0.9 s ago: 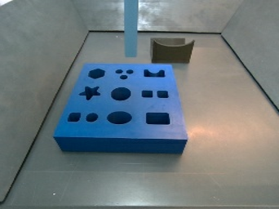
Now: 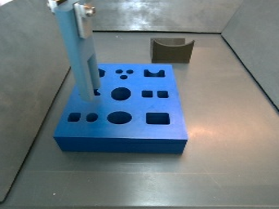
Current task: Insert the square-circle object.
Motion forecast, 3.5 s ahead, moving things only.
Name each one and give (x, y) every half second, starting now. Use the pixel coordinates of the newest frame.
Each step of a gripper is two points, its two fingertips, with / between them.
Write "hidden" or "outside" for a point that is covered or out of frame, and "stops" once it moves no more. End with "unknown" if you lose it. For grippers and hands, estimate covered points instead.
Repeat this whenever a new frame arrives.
light blue square-circle peg: (80, 51) (80, 52) (81, 53) (82, 62) (77, 73) (70, 79) (73, 88) (80, 97)
gripper: (88, 34)/(64, 30) (81, 39)/(64, 31) (79, 40)/(68, 30) (75, 48)/(71, 36) (66, 63)/(71, 50) (56, 67)/(66, 54) (58, 77)/(67, 63) (69, 91)/(78, 77)

